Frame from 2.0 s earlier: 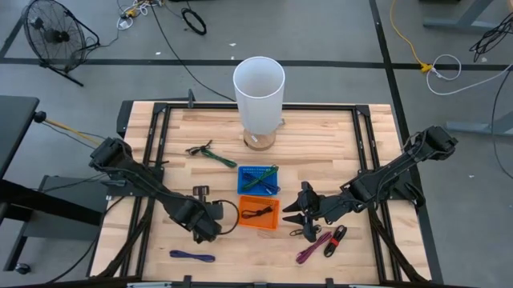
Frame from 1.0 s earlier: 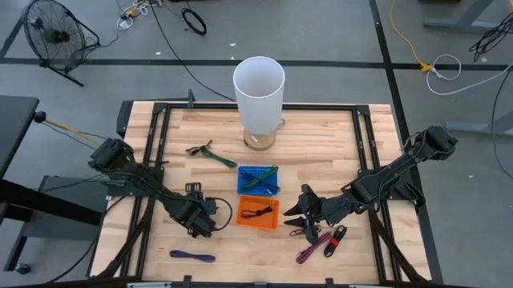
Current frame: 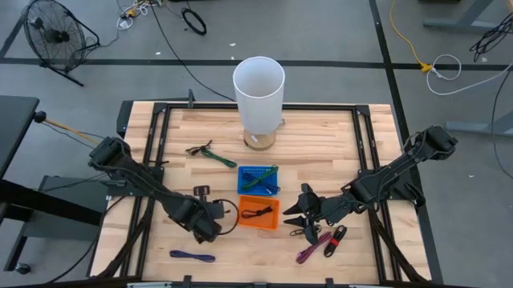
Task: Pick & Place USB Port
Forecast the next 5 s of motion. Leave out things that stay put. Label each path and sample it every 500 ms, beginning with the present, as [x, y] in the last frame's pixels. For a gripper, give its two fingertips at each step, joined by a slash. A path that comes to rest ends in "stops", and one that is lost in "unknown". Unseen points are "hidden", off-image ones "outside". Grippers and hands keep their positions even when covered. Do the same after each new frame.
robot's left gripper: [214, 212]/[214, 212] [252, 220]/[252, 220] [260, 218]/[260, 218] [261, 216]/[261, 216] [261, 211]/[262, 217] [247, 215]/[247, 220] [207, 234]/[206, 240] [198, 237]/[197, 243] [193, 236]/[193, 242] [194, 228]/[193, 233] [195, 228]/[194, 233]

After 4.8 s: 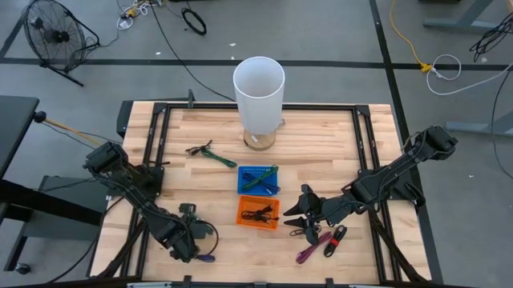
robot's left gripper: [194, 229]/[193, 234] [194, 227]/[194, 232] [196, 226]/[195, 231] [198, 224]/[197, 228] [197, 229]/[197, 229] [230, 222]/[230, 223] [265, 214]/[265, 215] [265, 214]/[265, 215] [262, 210]/[262, 216] [240, 211]/[240, 216] [212, 214]/[210, 221]

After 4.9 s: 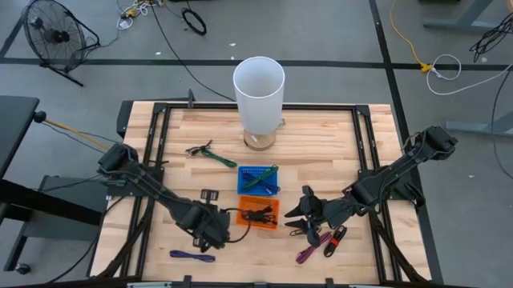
green cable bundle: hidden hidden hidden hidden hidden [273, 223] [274, 217] [273, 210] [273, 210] [271, 202] [265, 191]
robot's left gripper: [214, 215]/[213, 221] [202, 211]/[201, 222] [201, 213]/[200, 224] [200, 219]/[200, 220] [224, 214]/[224, 214] [271, 221]/[271, 222] [275, 211]/[275, 212] [274, 209]/[274, 210] [274, 209]/[274, 210] [273, 207]/[273, 211] [261, 202]/[262, 206]
robot's right gripper: [285, 224]/[285, 216] [285, 223]/[285, 216] [285, 223]/[285, 215] [285, 223]/[284, 215] [284, 221]/[284, 214] [278, 219]/[278, 210] [278, 218]/[277, 209] [278, 218]/[277, 209] [278, 214]/[277, 205] [277, 201]/[277, 201] [270, 179]/[270, 179]

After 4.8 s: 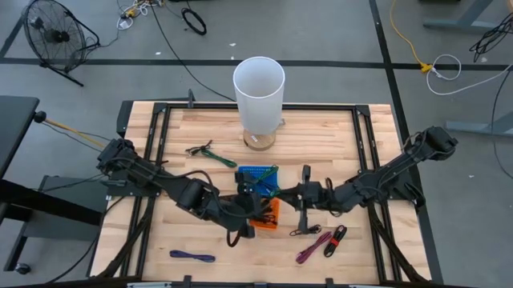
green cable bundle: [269, 198] [259, 182] [250, 172] [246, 172] [247, 175] [249, 178] [252, 177] [257, 174] stops
robot's left gripper: [267, 202]/[268, 205] [253, 208]/[253, 211] [249, 211]/[250, 215] stops
robot's right gripper: [273, 191]/[274, 191] [267, 162]/[267, 162] [251, 166]/[251, 166] [247, 168]/[247, 168] [248, 167]/[248, 167] [250, 178]/[251, 175] [251, 179]/[254, 173] [259, 185]/[262, 179] [277, 207]/[279, 200] [323, 250]/[324, 246] [336, 252]/[337, 248]

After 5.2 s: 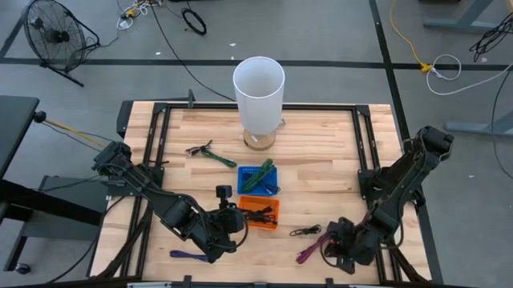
magenta cable bundle: [313, 247] [313, 247] [313, 247] [313, 247] [314, 247] [311, 239] [296, 219] [273, 187] [262, 174] [261, 177] [261, 181]
black cable with red strap: [335, 241] hidden hidden hidden hidden [350, 264] stops
robot's right gripper: [330, 256]/[330, 252] [310, 260]/[309, 255] [312, 265]/[310, 254] [312, 259]/[310, 247] [312, 255]/[311, 243] [312, 246]/[312, 246] [300, 225]/[300, 224] [275, 186]/[275, 186] [264, 176]/[264, 176] [261, 181]/[261, 181] [259, 185]/[259, 184]

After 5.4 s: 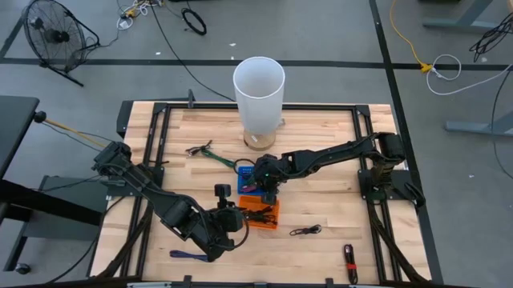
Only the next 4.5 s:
black USB cable: [305, 230] [305, 230] [305, 230] [305, 230] [306, 230] [307, 227] [300, 228] [279, 219] [265, 213] [258, 214]
robot's right gripper: [257, 188]/[257, 183] [274, 204]/[274, 199] [304, 230]/[304, 223] [308, 233]/[309, 222] [311, 237]/[312, 226] [313, 231]/[314, 227] [309, 234]/[309, 233] [283, 221]/[283, 220] [264, 210]/[265, 208] [264, 213]/[265, 210]

